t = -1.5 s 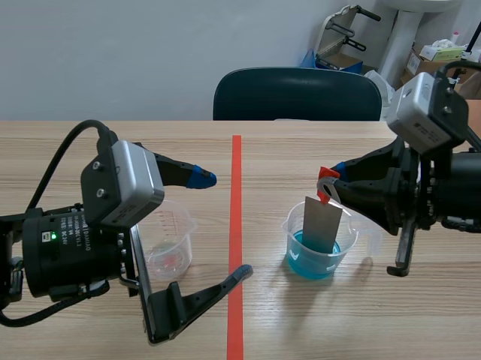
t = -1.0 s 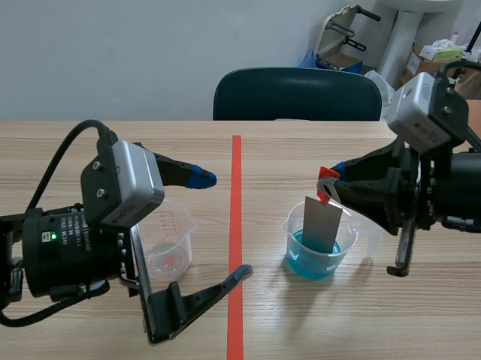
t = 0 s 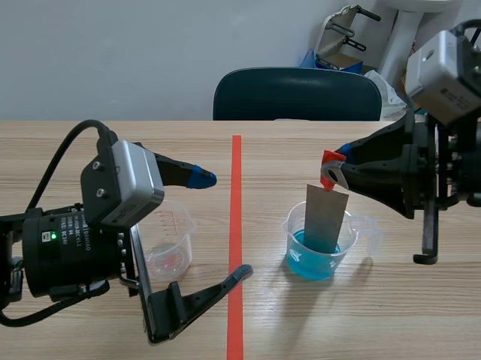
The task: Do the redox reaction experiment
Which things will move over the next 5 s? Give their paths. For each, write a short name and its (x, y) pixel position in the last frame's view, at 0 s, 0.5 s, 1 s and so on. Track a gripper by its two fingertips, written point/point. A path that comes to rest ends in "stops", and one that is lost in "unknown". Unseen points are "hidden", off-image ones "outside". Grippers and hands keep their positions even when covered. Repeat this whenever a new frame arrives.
metal plate with red tape tab: (325, 211) (328, 189) (331, 166) (335, 144) (337, 130) stops
robot's right gripper: (331, 165)/(332, 164) (339, 128)/(340, 127) (338, 105)/(339, 104) (346, 68)/(346, 67) (349, 54)/(350, 53) stops

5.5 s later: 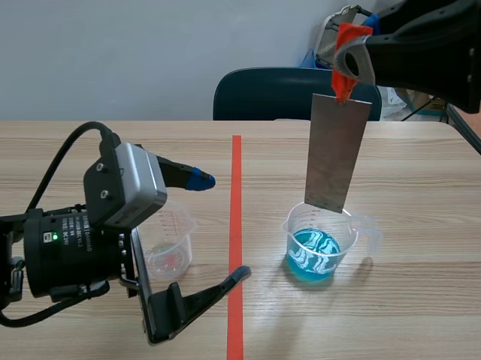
robot's left gripper: (209, 188)/(242, 264) (219, 232)/(219, 232) (236, 210)/(236, 210) (248, 192)/(248, 192) (267, 196)/(267, 196) (291, 207)/(291, 207) (291, 208)/(291, 208) (287, 209)/(287, 209) (225, 212)/(225, 212) (158, 209)/(158, 209) (87, 207)/(92, 267)

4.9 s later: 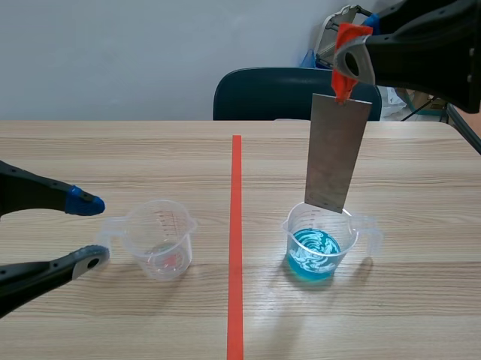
metal plate with red tape tab: (336, 130) (336, 130) (336, 130) (336, 130) (336, 130) (336, 130) (336, 130) (336, 130) (318, 127) (288, 120) (258, 114)
robot's left gripper: (96, 210)/(100, 247) (78, 196)/(84, 295) (73, 178)/(68, 285) (58, 148)/(63, 238) (56, 141)/(63, 225) (56, 141)/(64, 226) (57, 144)/(64, 228) (57, 144)/(64, 228) (57, 144)/(64, 228) (56, 144)/(64, 228) (54, 140)/(67, 221)
robot's right gripper: (349, 54)/(350, 53) (349, 54)/(350, 53) (349, 54)/(350, 53) (349, 54)/(350, 53) (349, 54)/(350, 53) (349, 54)/(350, 53) (349, 54)/(350, 53) (349, 54)/(350, 53) (349, 54)/(350, 53) (339, 42)/(339, 41) (273, 33)/(273, 31)

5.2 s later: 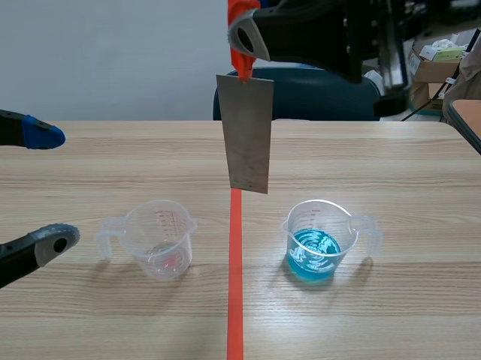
metal plate with red tape tab: (246, 111) (181, 112) (139, 117) (129, 134) (127, 147) (126, 151) stops
robot's right gripper: (246, 31)/(247, 30) (169, 35)/(170, 34) (115, 36)/(115, 35) (100, 56)/(101, 55) (93, 76)/(94, 75) stops

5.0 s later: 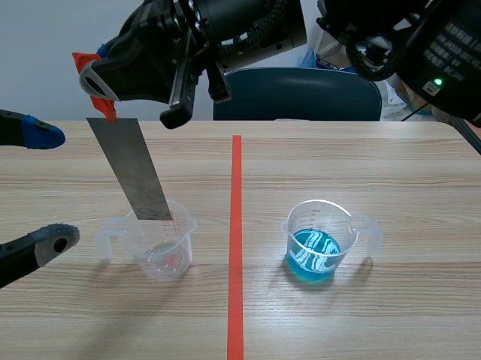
metal plate with red tape tab: (126, 151) (134, 147) (138, 162) (141, 181) (146, 197) (147, 207) (146, 218) (140, 232) (133, 248) stops
robot's left gripper: (54, 140)/(67, 222) (54, 140)/(67, 222) (54, 140)/(67, 222) (54, 143)/(68, 225) (54, 143)/(68, 225) (54, 143)/(68, 225) (54, 143)/(68, 225) (54, 143)/(68, 225) (51, 138)/(70, 218) (40, 127)/(72, 201) (15, 140)/(49, 217)
robot's right gripper: (94, 77)/(95, 76) (107, 72)/(108, 71) (113, 84)/(113, 84) (119, 119)/(119, 118) (117, 153)/(117, 152) (123, 169)/(123, 168) (119, 187)/(129, 154) (108, 208)/(131, 141) (81, 213)/(117, 149) (86, 197)/(125, 136) (134, 181)/(168, 127)

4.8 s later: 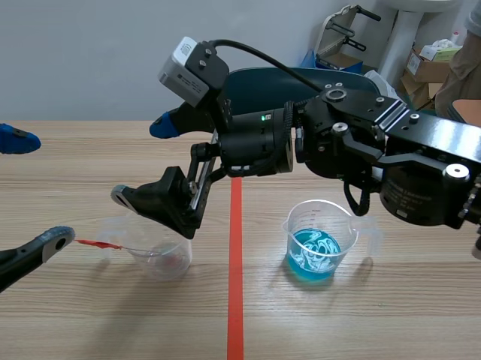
robot's left gripper: (31, 146)/(64, 224) outside/(24, 222) outside outside outside outside outside outside outside outside/(22, 255) (10, 119)/(77, 181)
robot's right gripper: (122, 186)/(158, 130) (131, 173)/(166, 117) (122, 170)/(158, 112) (121, 170)/(158, 112) (122, 170)/(158, 112) (122, 170)/(158, 112) (122, 170)/(158, 112) (134, 168)/(171, 112) (228, 130)/(275, 77) (293, 130)/(360, 71) (347, 150)/(424, 98)

